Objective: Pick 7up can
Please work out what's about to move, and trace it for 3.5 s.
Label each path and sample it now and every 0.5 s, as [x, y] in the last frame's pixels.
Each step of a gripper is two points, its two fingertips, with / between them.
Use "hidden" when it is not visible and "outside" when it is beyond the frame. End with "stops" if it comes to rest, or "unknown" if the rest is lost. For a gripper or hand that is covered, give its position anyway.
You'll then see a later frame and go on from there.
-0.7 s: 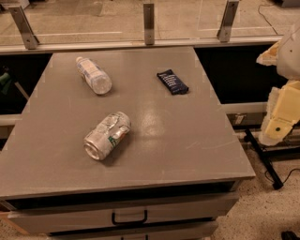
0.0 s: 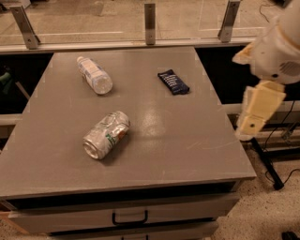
silver 7up can: [106, 135] [106, 135] [105, 135] [106, 135] [107, 135] [106, 134] [104, 129] [103, 126]
robot gripper: [233, 60]/[241, 138] [194, 70]/[215, 142] [155, 80]/[189, 147] [120, 93]/[166, 155] [101, 103]/[150, 162] [91, 108]/[135, 160] [95, 110]/[122, 147] [98, 112]/[114, 139]

